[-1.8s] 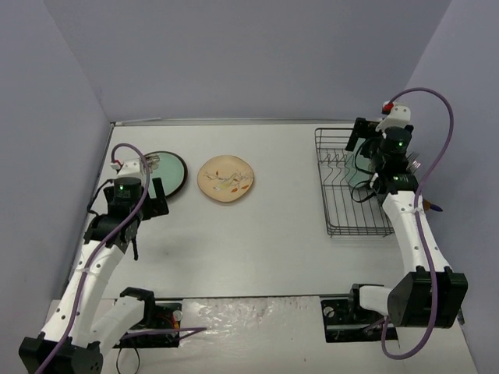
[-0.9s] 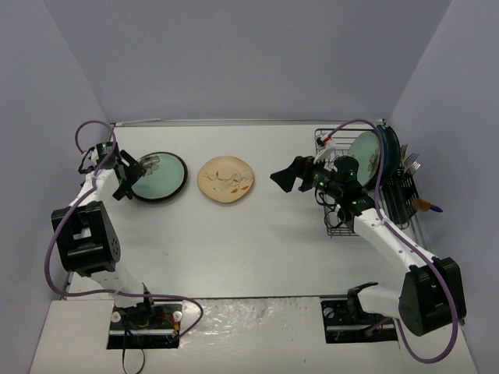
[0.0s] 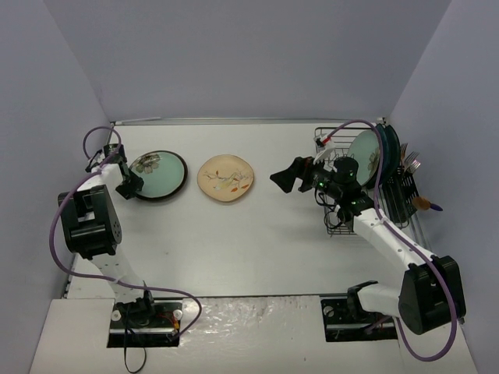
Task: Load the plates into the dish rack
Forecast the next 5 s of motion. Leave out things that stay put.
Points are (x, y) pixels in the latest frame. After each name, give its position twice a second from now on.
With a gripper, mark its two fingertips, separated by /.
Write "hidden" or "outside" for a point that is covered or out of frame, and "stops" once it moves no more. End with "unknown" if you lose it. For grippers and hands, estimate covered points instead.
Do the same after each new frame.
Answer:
tan plate with bird pattern: (225, 178) (225, 178) (225, 178) (225, 178) (225, 178) (225, 178) (229, 180) (227, 183) (233, 184) (235, 185) (269, 167)
mint green plate with flower: (157, 175) (156, 180) (157, 186) stops
cream plate with dark metallic rim: (158, 176) (157, 181) (157, 186) stops
robot's left gripper: (134, 196)/(139, 191) (136, 202)/(139, 198) (146, 208)/(146, 207) (164, 199)/(178, 186) (200, 199)/(214, 186) (208, 194)/(215, 186) (211, 189)/(213, 188) (204, 190)/(206, 189) (207, 189)/(208, 188) (208, 191)/(209, 190) (177, 189)/(202, 179)
robot's right gripper: (271, 176)/(290, 171) (272, 177)/(290, 171) (271, 177)/(290, 171) (267, 182)/(285, 177) (266, 185)/(284, 180) (268, 185)/(285, 178) (269, 186)/(287, 180) (262, 191)/(279, 188) (250, 188)/(265, 186) (252, 186)/(254, 185) (277, 174)/(280, 173)

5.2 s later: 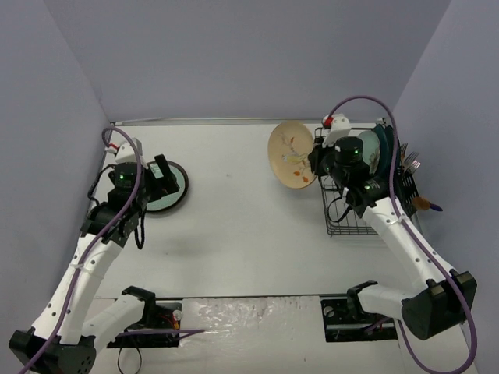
tan plate with bird pattern: (293, 154) (344, 145) (354, 151) (352, 156) stops
mint green plate with flower: (157, 186) (157, 186) (157, 186) (157, 186) (157, 186) (157, 186) (157, 186) (160, 185) (178, 182) (193, 180) (193, 181)
cream plate with dark metallic rim: (157, 186) (157, 186) (157, 186) (157, 186) (157, 186) (157, 186) (157, 186) (160, 185) (178, 182) (193, 180) (193, 181)
robot's left gripper: (144, 186)/(173, 177) (120, 211)/(151, 202) (117, 211)/(149, 202) (116, 212)/(147, 202) (115, 212)/(146, 203) (113, 218)/(138, 201) (120, 194)/(140, 181) (130, 196)/(140, 191) (154, 189)/(158, 187) (167, 197)/(169, 197) (166, 203)/(170, 201)
robot's right gripper: (311, 155)/(315, 155) (371, 141)/(375, 141) (368, 145)/(372, 145) (359, 153)/(362, 152) (345, 148)/(371, 149) (308, 136)/(335, 134) (277, 170)/(297, 164) stops

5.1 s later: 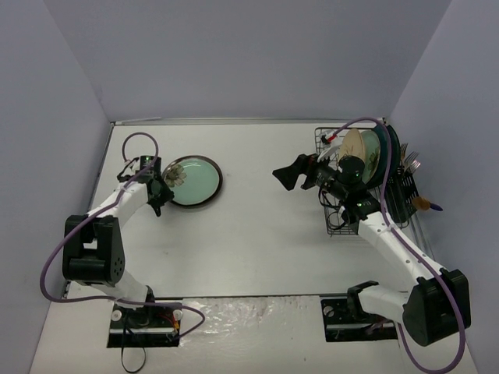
mint green plate with flower: (193, 181) (193, 181) (194, 180) (196, 178) (197, 178) (201, 177) (210, 177) (216, 178) (219, 181) (221, 183) (223, 184)
cream plate with dark metallic rim: (193, 181) (193, 182) (193, 182) (193, 182) (194, 182) (198, 181) (205, 180) (212, 181) (216, 183) stops
robot's left gripper: (165, 203)/(169, 200) (167, 195)/(171, 192) (168, 194)/(173, 191) (171, 191)/(179, 185) (170, 187)/(185, 177) (175, 181)/(185, 175) (190, 184)/(192, 183) (196, 188)/(199, 187) (199, 190)/(202, 189) (203, 193)/(206, 192) (203, 196)/(205, 195)
robot's right gripper: (274, 172)/(294, 165) (274, 172)/(294, 165) (274, 172)/(294, 165) (272, 173)/(291, 167) (249, 189)/(268, 183) (238, 187)/(258, 184) (229, 184)/(250, 185) (228, 184)/(248, 187) (227, 184)/(244, 187) (229, 183)/(245, 185) (231, 182)/(248, 183)

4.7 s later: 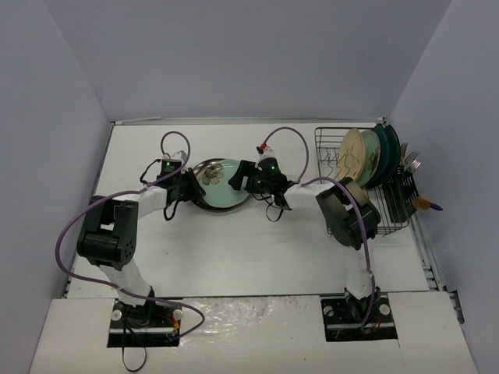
mint green plate with flower: (222, 183) (223, 185) (224, 183) (229, 183) (253, 169) (328, 135) (343, 145) (346, 152) (345, 157) stops
robot's left gripper: (203, 195)/(205, 194) (203, 196)/(205, 195) (203, 199)/(205, 198) (196, 192)/(205, 191) (148, 168)/(178, 163) (126, 198)/(157, 193) (122, 199)/(154, 193) (122, 199)/(153, 194) (122, 200)/(154, 194) (122, 200)/(154, 194) (142, 207)/(168, 195)
robot's right gripper: (230, 183)/(246, 184) (233, 182)/(248, 183) (242, 177)/(244, 177) (246, 174)/(248, 174) (260, 148)/(262, 147) (341, 125)/(344, 124) (353, 129)/(356, 129) (359, 134)/(361, 133) (354, 148)/(356, 148) (342, 144)/(362, 143) (324, 124)/(354, 124)

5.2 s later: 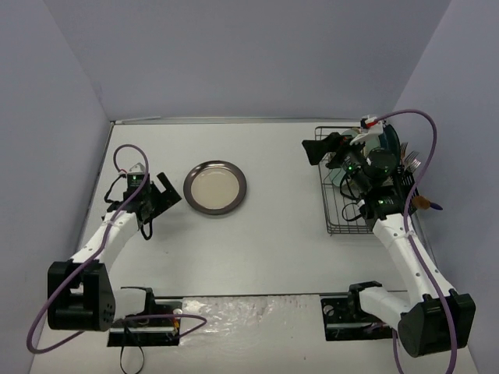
cream plate with dark metallic rim: (215, 188) (215, 188) (218, 189) (219, 190) (217, 188) (220, 181) (221, 181) (237, 183) (285, 163) (328, 142) (335, 145)
robot's left gripper: (158, 213)/(180, 198) (183, 199)/(197, 187) (194, 194)/(198, 191) (194, 192)/(196, 191) (189, 184)/(190, 184) (191, 182)/(193, 181) (193, 181)/(194, 180) (184, 189)/(194, 184) (137, 194)/(167, 187) (115, 212)/(148, 205) (111, 213)/(144, 204)
robot's right gripper: (305, 142)/(329, 140) (289, 158)/(308, 153) (287, 160)/(306, 155) (277, 167)/(296, 162) (255, 182)/(272, 180) (242, 187)/(254, 184) (244, 184)/(246, 184) (258, 178)/(260, 177) (315, 142)/(317, 142) (348, 126)/(351, 126) (352, 127)/(355, 126)

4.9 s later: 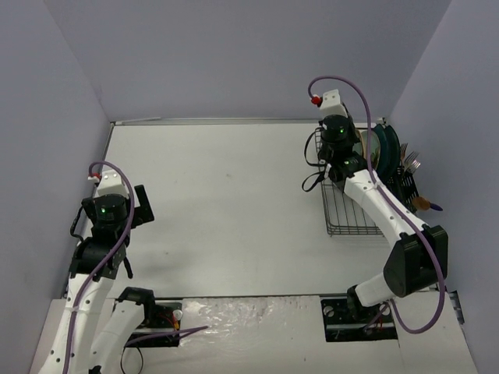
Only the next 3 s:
cream plate with dark metallic rim: (334, 144) (335, 152) (334, 155) stops
robot's right gripper: (351, 126)/(354, 125) (348, 138)/(351, 138) (338, 146)/(350, 144) (331, 132)/(364, 131) (369, 153)/(407, 160) (363, 189)/(400, 193) (363, 196)/(400, 200)

